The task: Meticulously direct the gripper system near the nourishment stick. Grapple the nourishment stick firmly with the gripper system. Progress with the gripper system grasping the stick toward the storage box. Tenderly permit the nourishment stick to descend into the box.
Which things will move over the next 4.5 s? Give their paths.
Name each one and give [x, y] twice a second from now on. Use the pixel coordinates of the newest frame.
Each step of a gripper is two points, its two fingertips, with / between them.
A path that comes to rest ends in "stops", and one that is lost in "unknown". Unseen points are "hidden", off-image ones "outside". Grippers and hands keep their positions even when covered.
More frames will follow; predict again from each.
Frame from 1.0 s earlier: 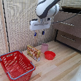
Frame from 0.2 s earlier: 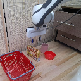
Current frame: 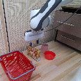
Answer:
yellow granola bar box: [34, 53] [34, 53] [34, 53] [33, 52] [33, 51] [33, 43] [32, 35] [30, 31] [24, 37] [17, 51]
gripper: [38, 43]/[32, 45] [36, 47]/[30, 50] [36, 51]/[30, 53] [35, 52]/[32, 53] [34, 49]/[33, 50] [34, 40]/[33, 40] [33, 32]/[31, 33] [31, 28]/[29, 28] [25, 33]/[23, 33] [16, 50]/[14, 51]

